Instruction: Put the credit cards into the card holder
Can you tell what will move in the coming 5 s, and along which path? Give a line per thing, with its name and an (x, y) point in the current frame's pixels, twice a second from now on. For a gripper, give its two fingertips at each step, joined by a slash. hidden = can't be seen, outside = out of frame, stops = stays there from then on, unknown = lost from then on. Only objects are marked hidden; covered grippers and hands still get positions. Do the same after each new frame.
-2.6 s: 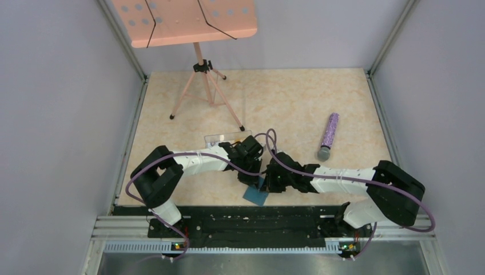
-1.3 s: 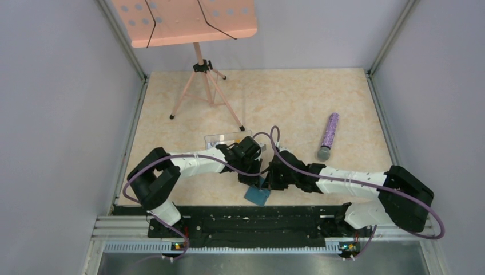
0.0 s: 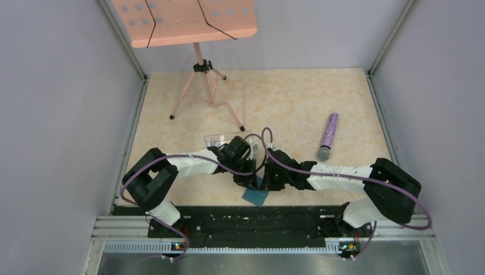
robot's left gripper: (256, 189)/(258, 189) (259, 190)/(259, 190) (260, 191)/(260, 191) (258, 192)/(258, 192) (258, 193)/(258, 193) (258, 192)/(258, 192) (259, 188)/(259, 188) (254, 191)/(254, 191) (253, 191)/(253, 191) (253, 192)/(253, 192) (246, 185)/(258, 187)

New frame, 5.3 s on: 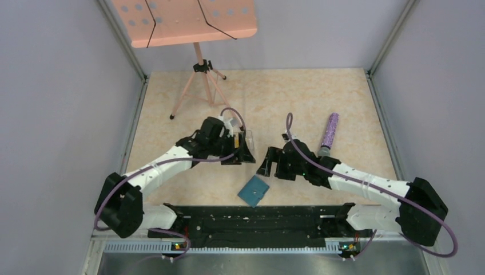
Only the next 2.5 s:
robot's left gripper: (242, 163)/(255, 161) (210, 149)/(222, 141) (177, 139)/(195, 132) (166, 148)/(186, 145) (167, 135)/(187, 133) (166, 132)/(186, 129)
robot's right gripper: (258, 171)/(275, 174) (278, 156)/(297, 162) (310, 141)/(332, 144) (323, 139)/(345, 143) (327, 132)/(349, 135) (328, 129)/(350, 133)

